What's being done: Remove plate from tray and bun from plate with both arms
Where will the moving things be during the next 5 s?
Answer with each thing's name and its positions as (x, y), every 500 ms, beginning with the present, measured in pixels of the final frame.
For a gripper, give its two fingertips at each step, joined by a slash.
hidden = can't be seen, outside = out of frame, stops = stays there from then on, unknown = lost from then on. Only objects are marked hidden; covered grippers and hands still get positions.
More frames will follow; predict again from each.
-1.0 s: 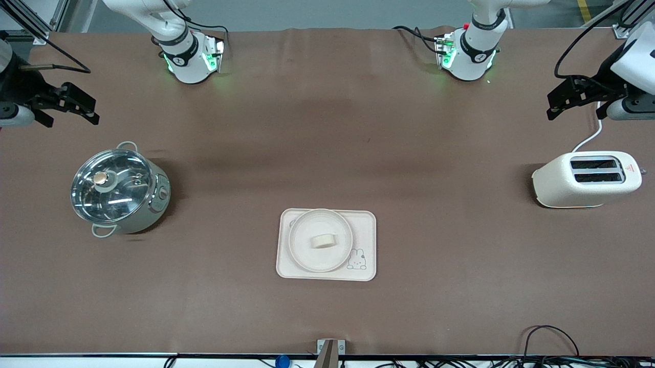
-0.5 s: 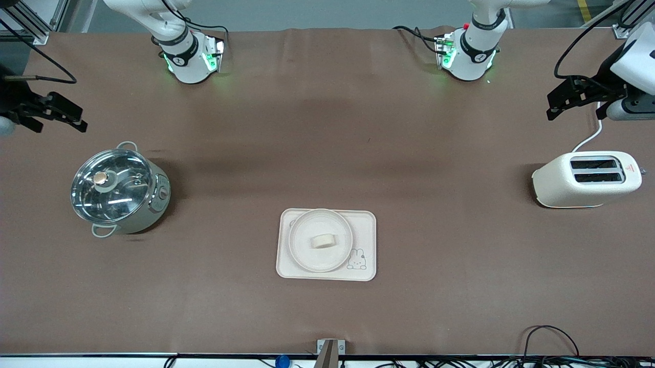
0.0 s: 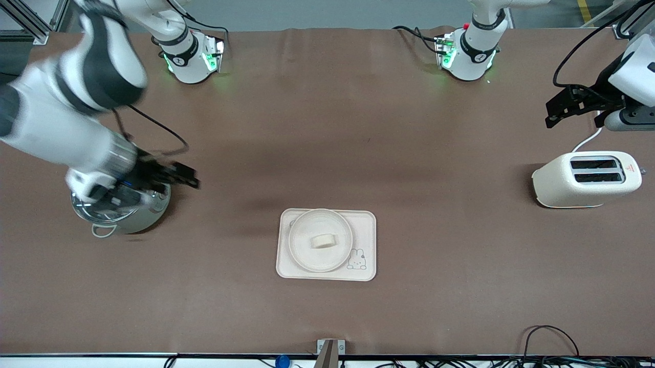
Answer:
round white plate: (320, 240) (320, 240) (320, 240) (321, 240) (324, 221) (324, 186) (322, 172) stops
small pale bun: (323, 241) (323, 241) (323, 241) (322, 240) (323, 221) (322, 187) (322, 174) (323, 174) (323, 174) hidden hidden
robot's left gripper: (549, 124)/(594, 124) (544, 131)/(588, 130) (539, 138)/(582, 138) (534, 142)/(576, 142) (523, 141)/(566, 141) (488, 143)/(527, 139) (449, 166)/(482, 154) (389, 183)/(413, 164) (335, 183)/(351, 162) (316, 181)/(329, 161) (315, 178)/(326, 161)
robot's right gripper: (161, 188)/(192, 182) (256, 228)/(282, 225) (284, 242)/(299, 240) (289, 245)/(290, 245) (294, 233)/(295, 233) (293, 189)/(295, 188) (292, 181)/(298, 178) (270, 194)/(293, 186) (158, 190)/(187, 182) (58, 155)/(96, 149) (24, 134)/(66, 132)

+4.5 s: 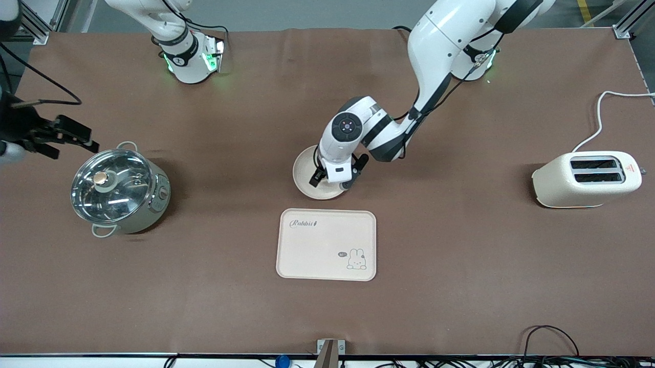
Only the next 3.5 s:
robot's left gripper: (316, 181)/(329, 161) (315, 178)/(326, 162) (317, 180)/(324, 170) (377, 214)/(384, 200) (441, 229)/(447, 215) (453, 231)/(462, 214) (458, 239)/(473, 216) (495, 227)/(524, 209)
robot's right gripper: (58, 155)/(95, 149) (24, 134)/(66, 132) (18, 128)/(63, 126) (24, 126)/(68, 124) (27, 126)/(71, 124) (28, 126)/(72, 123) stops

